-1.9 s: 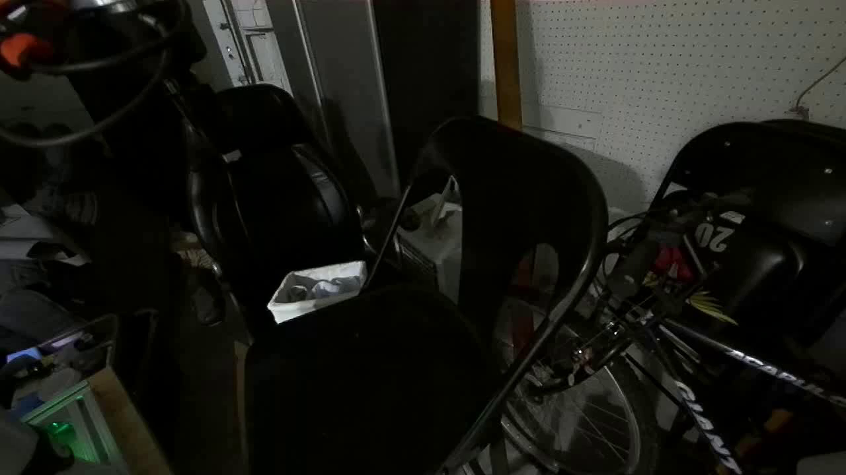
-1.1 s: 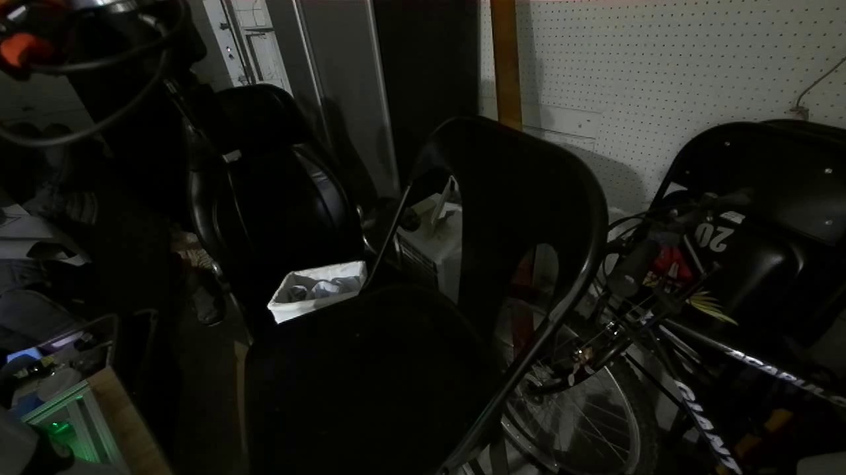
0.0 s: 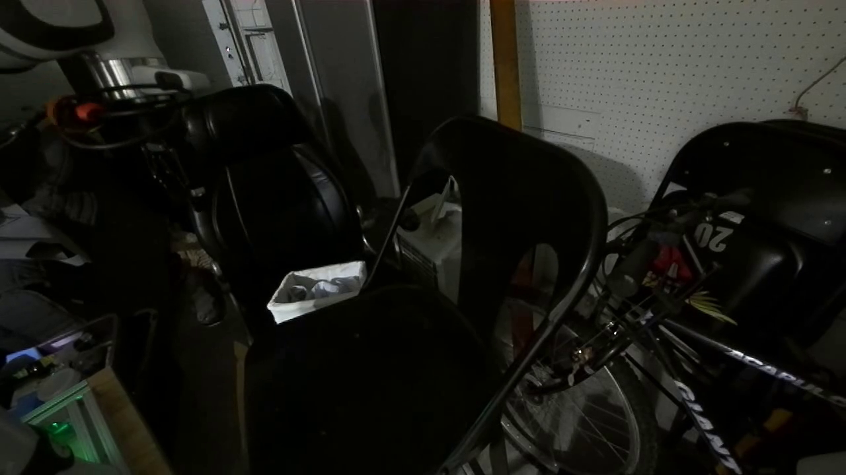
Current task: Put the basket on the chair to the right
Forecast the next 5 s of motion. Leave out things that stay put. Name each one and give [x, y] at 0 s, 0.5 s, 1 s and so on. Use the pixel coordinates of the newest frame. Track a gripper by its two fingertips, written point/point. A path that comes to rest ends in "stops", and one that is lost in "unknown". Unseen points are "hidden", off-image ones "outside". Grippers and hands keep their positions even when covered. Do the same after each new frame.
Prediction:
gripper: [206, 208]/[186, 202] [222, 238]/[214, 228] [263, 236]/[258, 221] [285, 263]/[288, 249] [292, 275]/[294, 262] [296, 278]/[297, 265] [314, 296]/[316, 281] [327, 306]/[329, 290] [340, 312]/[343, 295] [343, 321]/[346, 310] [344, 310]/[344, 307]

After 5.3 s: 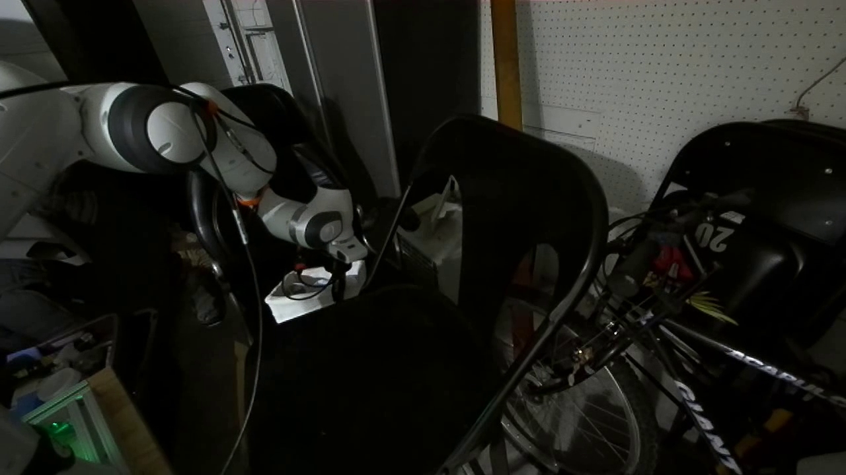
wicker basket with white liner: [320, 302] [318, 276] [304, 254] [288, 248] [284, 252] [279, 255] [277, 260] [279, 272] [283, 296] [300, 312] [329, 322]
gripper: [342, 306]/[343, 304] [340, 279]/[341, 276] [325, 254]/[326, 251] [312, 249]/[312, 245] [297, 257]/[297, 252] [299, 273]/[300, 267] [311, 295]/[313, 288] [317, 313]/[319, 305] [310, 349]/[312, 340] [328, 365]/[330, 355] [353, 373]/[355, 364]

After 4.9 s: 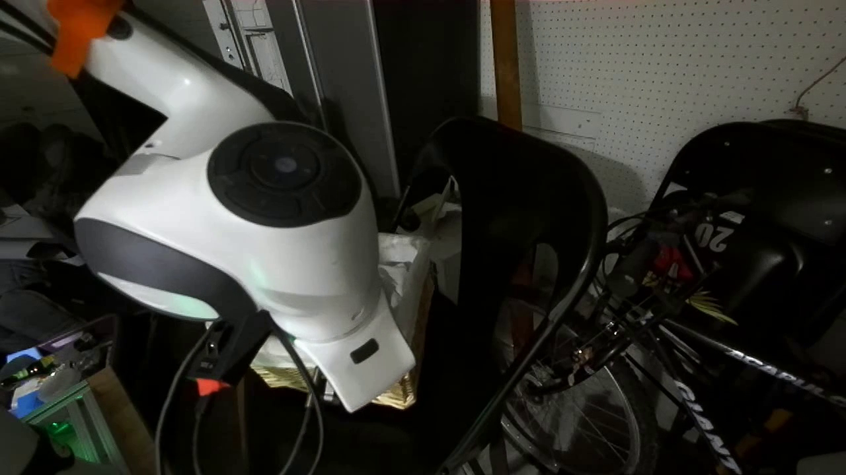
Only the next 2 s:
wicker basket with white liner: [326, 319] [345, 336] stops
gripper: [349, 373]/[351, 363] [366, 384]/[372, 360] [363, 390]/[375, 334] [354, 350]/[364, 294] [326, 256]/[329, 222]

